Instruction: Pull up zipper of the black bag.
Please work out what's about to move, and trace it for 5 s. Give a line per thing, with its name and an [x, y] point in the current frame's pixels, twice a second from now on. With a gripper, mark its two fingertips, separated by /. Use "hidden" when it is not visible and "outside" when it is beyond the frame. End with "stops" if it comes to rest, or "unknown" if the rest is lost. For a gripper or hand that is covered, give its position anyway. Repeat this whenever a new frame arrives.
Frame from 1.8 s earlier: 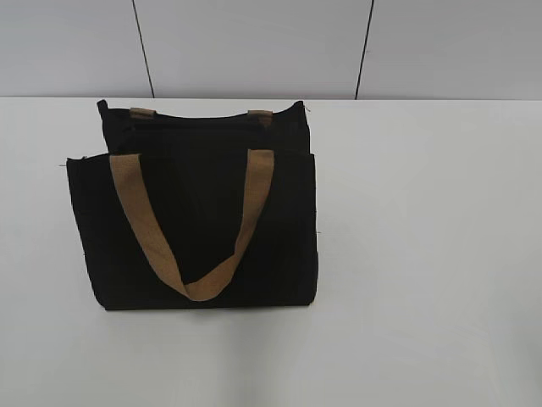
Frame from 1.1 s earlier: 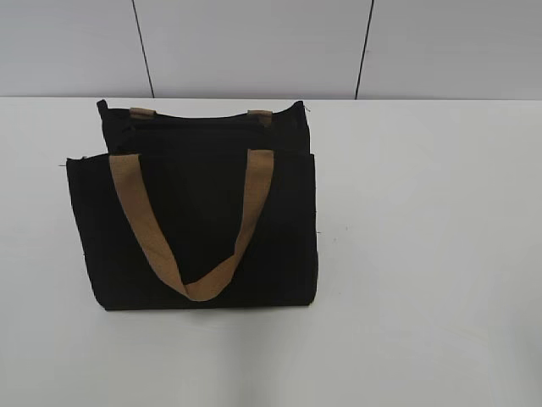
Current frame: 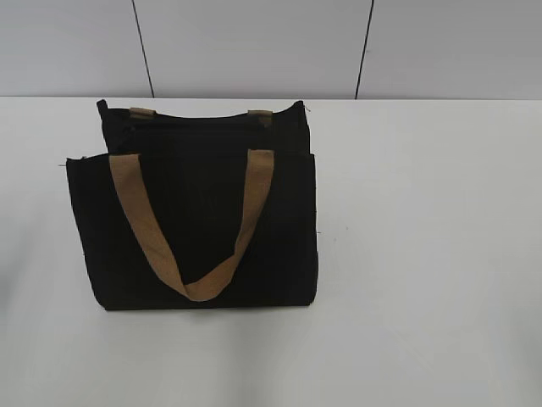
metal zipper pull with ring: hidden hidden hidden hidden hidden [74, 129] [81, 124] [90, 124] [91, 118] hidden [92, 114]
robot's left gripper: outside [28, 153]/[55, 160] [83, 170]/[94, 185] [108, 193]/[114, 211] [146, 210]/[147, 212] [94, 160]/[95, 162] [57, 104]/[58, 105] [55, 84]/[56, 85] [51, 76]/[52, 77] [53, 67]/[54, 69] [57, 65]/[57, 66]
robot's right gripper: outside outside outside outside outside outside outside outside [422, 144]/[476, 125] [128, 111]/[176, 84] [81, 135]/[108, 117]

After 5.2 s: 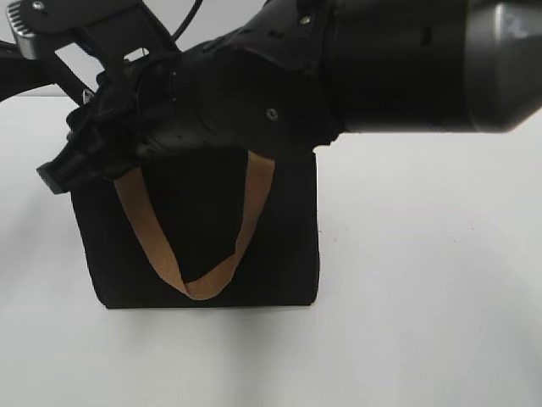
metal zipper pull with ring: [92, 114] [94, 114] [95, 115] hidden hidden hidden [95, 117] hidden hidden [191, 119] [258, 122]
robot's left gripper: [57, 65]/[58, 66] [59, 64]/[59, 65] [59, 64]/[60, 65] [60, 63]/[61, 64] [61, 63]/[62, 64] [61, 62]/[62, 64] [44, 79]/[45, 80] [25, 75]/[26, 76] [25, 74]/[26, 75] [25, 75]/[26, 76] [27, 78]/[28, 79]
robot's right gripper: [80, 141]/[105, 124] [100, 133]/[121, 120] [95, 136]/[117, 124] [98, 132]/[112, 125] [98, 140]/[110, 134] [91, 111]/[91, 111] [118, 138]/[118, 138] [111, 95]/[111, 95] [156, 123]/[156, 123] [239, 120]/[239, 120] [301, 126]/[301, 126]

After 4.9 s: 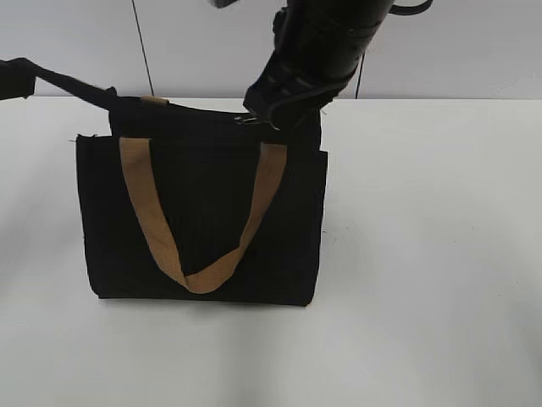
metal zipper pull with ring: [253, 121] [284, 125] [269, 133] [262, 137] stops
robot's left gripper: [28, 78]/[29, 79] [29, 80]/[30, 81] [18, 76]/[29, 82] [27, 71]/[60, 84] [15, 75]/[53, 80] [10, 139]/[50, 144] [6, 178]/[46, 189] outside/[30, 214] outside outside outside
robot's right gripper: [290, 123]/[290, 123] [323, 127]/[323, 127] [325, 138]/[334, 127] [296, 125]/[329, 81] [305, 88]/[340, 40] [330, 185]/[366, 139] [325, 182]/[364, 140] [333, 176]/[374, 132] [410, 210]/[449, 154] outside outside

